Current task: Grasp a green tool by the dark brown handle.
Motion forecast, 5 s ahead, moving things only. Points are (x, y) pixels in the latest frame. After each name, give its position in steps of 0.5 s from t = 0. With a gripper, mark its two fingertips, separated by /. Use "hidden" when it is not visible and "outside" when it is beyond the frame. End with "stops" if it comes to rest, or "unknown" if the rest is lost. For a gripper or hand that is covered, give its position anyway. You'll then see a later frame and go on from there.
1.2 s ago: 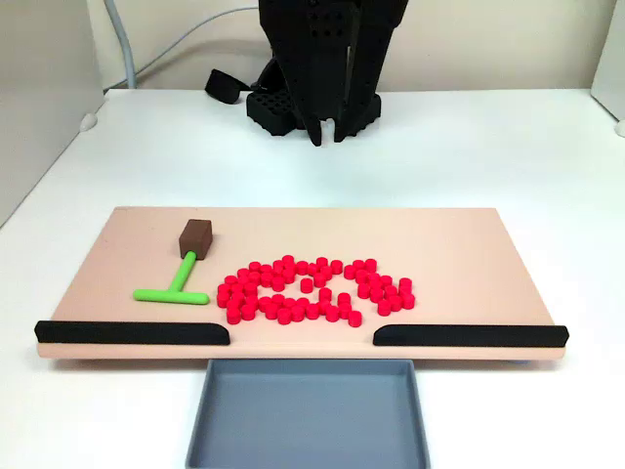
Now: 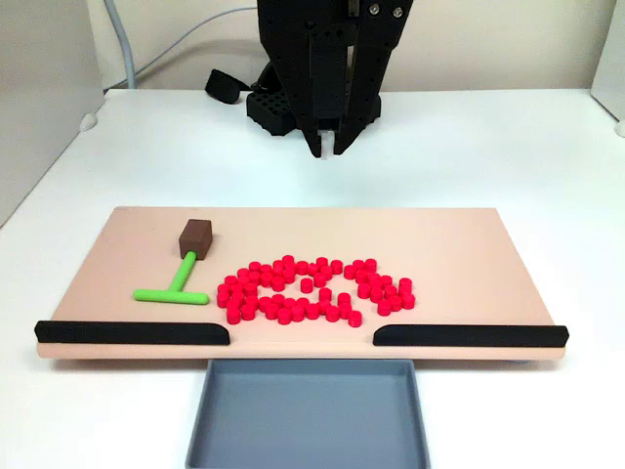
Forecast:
gripper: (323, 153)/(323, 153) (323, 155)/(323, 155) (285, 172)/(285, 172) (243, 176)/(243, 176) (208, 194)/(208, 194) (180, 199)/(181, 199) (177, 213)/(222, 217) (169, 229)/(218, 233) (173, 236)/(218, 240) (174, 243)/(213, 246) (178, 245)/(208, 247)

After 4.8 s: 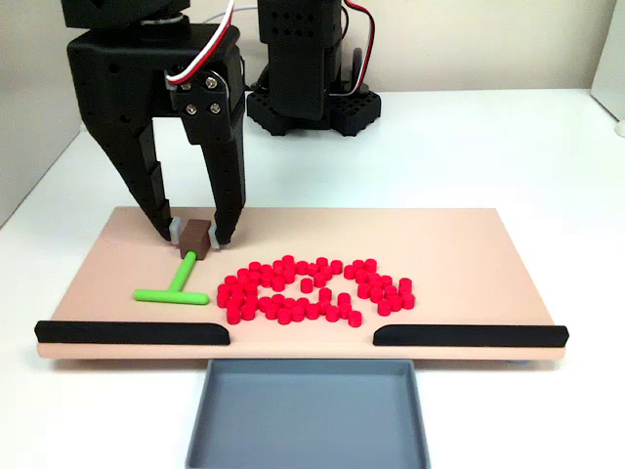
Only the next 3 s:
green T-shaped tool with brown handle: (185, 265) (183, 265) (181, 265) (177, 261) (207, 233) (262, 187) (291, 168)
gripper: (177, 244)/(207, 246) (180, 245)/(211, 247) (180, 245)/(206, 246) (180, 243)/(197, 245) (191, 228)/(208, 229) (256, 166)/(273, 167) (288, 150)/(306, 150)

